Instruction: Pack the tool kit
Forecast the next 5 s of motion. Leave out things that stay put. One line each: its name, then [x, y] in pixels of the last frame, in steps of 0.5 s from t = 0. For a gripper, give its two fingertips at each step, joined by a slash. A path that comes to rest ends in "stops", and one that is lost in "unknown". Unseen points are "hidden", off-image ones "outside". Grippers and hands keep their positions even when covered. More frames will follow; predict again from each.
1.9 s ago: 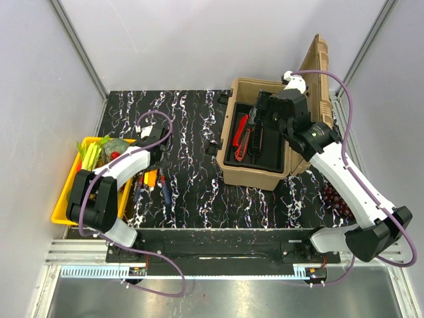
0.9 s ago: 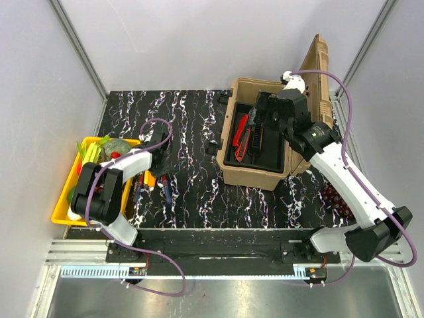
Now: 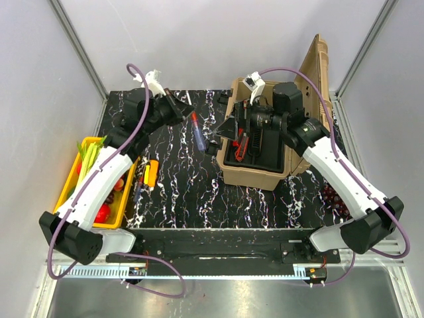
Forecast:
blue and red screwdriver: [195, 123] [212, 121] [223, 120] [248, 126] [270, 138] [273, 143] [275, 146] stops
orange utility knife: [153, 174] [153, 174] [153, 174] [153, 174] [153, 174] [153, 174] [153, 174] [154, 175] [156, 175] [159, 175] [163, 176]
left gripper: [192, 111]/[193, 108] [210, 108]/[211, 105] [221, 105]/[216, 99] [206, 110]/[203, 100] [183, 125]/[189, 116] [165, 141]/[176, 137] [158, 157]/[172, 154] [155, 163]/[170, 160] [154, 166]/[169, 163] [156, 165]/[167, 164] [160, 165]/[168, 163]
right gripper: [215, 133]/[226, 121] [217, 132]/[224, 124] [221, 130]/[226, 126] [245, 133]/[250, 131] [266, 144]/[272, 143] [264, 149]/[276, 151] [262, 137]/[270, 136] [261, 134]/[268, 127] [261, 133]/[267, 123] [260, 133]/[266, 123] [255, 134]/[260, 120]

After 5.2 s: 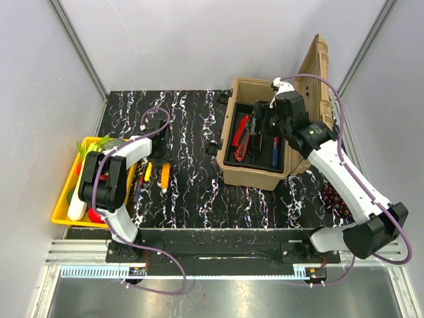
orange utility knife: [166, 176] [178, 152] [198, 132] [215, 127] [231, 122] [246, 130] [249, 136] [246, 141] stops
left gripper: [162, 164]/[170, 163] [174, 139]/[180, 136] [190, 120]/[195, 114] [195, 115]/[204, 109] [201, 111]/[212, 104] [193, 116]/[203, 109] [183, 122]/[191, 114] [163, 138]/[176, 134] [161, 157]/[175, 154] [156, 155]/[170, 152] [155, 158]/[167, 155]
right gripper: [250, 134]/[254, 118] [218, 139]/[227, 128] [207, 143]/[215, 132] [217, 137]/[224, 129] [227, 131]/[233, 126] [243, 137]/[249, 135] [247, 142]/[253, 141] [244, 138]/[253, 136] [246, 134]/[252, 124] [251, 134]/[256, 123] [251, 134]/[257, 123]

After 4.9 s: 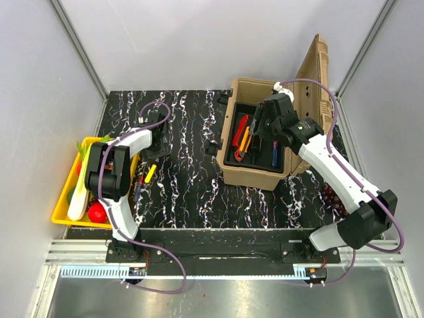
yellow-handled screwdriver: [153, 168] [162, 169] [162, 168] [191, 134] [212, 128] [219, 124] [249, 120] [256, 133] [263, 145] [267, 149] [267, 150]
left gripper: [155, 158]/[168, 155] [155, 158]/[160, 157] [158, 158]/[162, 156] [189, 121]/[191, 119] [210, 113]/[211, 110] [219, 110]/[213, 103] [190, 129]/[194, 121] [175, 140]/[183, 134] [160, 150]/[172, 147] [152, 166]/[167, 163] [143, 174]/[159, 171]
right gripper: [251, 134]/[257, 123] [250, 134]/[256, 123] [234, 133]/[243, 121] [216, 136]/[227, 126] [213, 140]/[223, 131] [216, 138]/[221, 135] [243, 134]/[250, 131] [251, 143]/[259, 142] [259, 152]/[268, 152] [258, 144]/[265, 135] [258, 144]/[264, 134]

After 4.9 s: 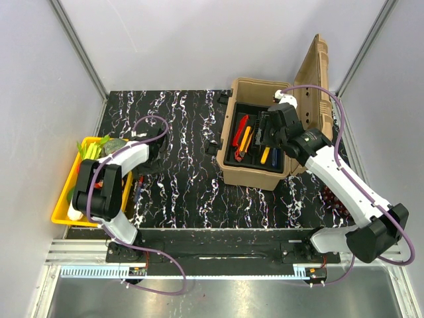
blue and red screwdriver: [140, 184] [141, 183] [150, 182] [152, 182] [158, 170] [188, 143] [218, 120] [239, 116] [259, 120] [266, 129] [272, 134]
left gripper: [143, 174]/[160, 171] [140, 174]/[151, 171] [144, 174]/[148, 172] [146, 174]/[150, 172] [152, 160]/[155, 158] [183, 132]/[186, 129] [216, 108]/[217, 105] [210, 112]/[217, 104] [202, 121]/[213, 109] [199, 124]/[209, 113] [198, 126]/[207, 116]
right gripper: [258, 144]/[264, 134] [258, 144]/[264, 134] [255, 143]/[262, 132] [254, 143]/[260, 131] [241, 138]/[249, 126] [223, 135]/[234, 124] [216, 134]/[224, 126] [235, 131]/[241, 128] [255, 135]/[261, 133] [262, 141]/[268, 140] [261, 138]/[274, 139]

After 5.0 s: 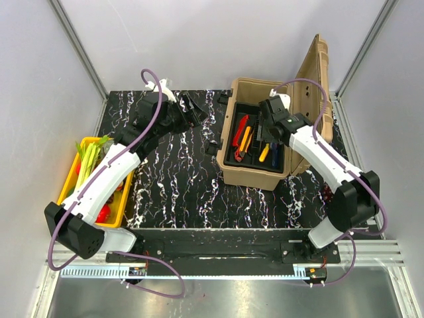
tan toolbox lid: [312, 106] [312, 106] [312, 106] [309, 105] [289, 106] [266, 118] [257, 124] stops
black toolbox latch: [212, 148] [212, 148] [212, 148] [212, 148] [212, 148] [212, 148] [212, 148] [212, 148] [213, 146] [217, 142] [220, 140]
left gripper: [198, 125]/[207, 115] [200, 132]/[209, 125] [207, 138]/[216, 133] [211, 138]/[221, 133] [201, 132]/[210, 126] [187, 140]/[196, 135] [188, 154]/[197, 149] [198, 154]/[206, 148] [211, 161]/[214, 150] [213, 154]/[218, 144] [214, 149]/[221, 139]
right gripper: [260, 140]/[273, 142] [276, 105]/[285, 93] [298, 94]/[307, 77] [297, 102]/[305, 86] [273, 93]/[282, 96] [264, 96]/[276, 104] [255, 119]/[262, 127] [231, 139]/[237, 145] stops

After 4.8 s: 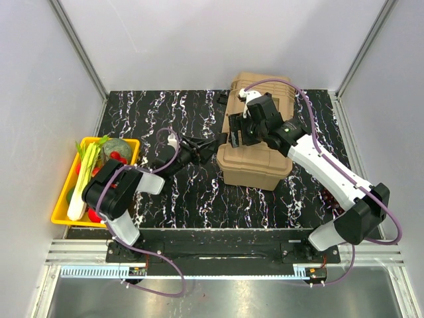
left gripper: [213, 150]/[221, 140] [214, 148]/[222, 138] [209, 152]/[218, 141] [201, 153]/[210, 144] [194, 153]/[202, 149] [198, 149]/[205, 146] [201, 150]/[208, 148] [203, 151]/[211, 150] [206, 153]/[213, 152] [209, 156]/[215, 154] [204, 146]/[211, 142]

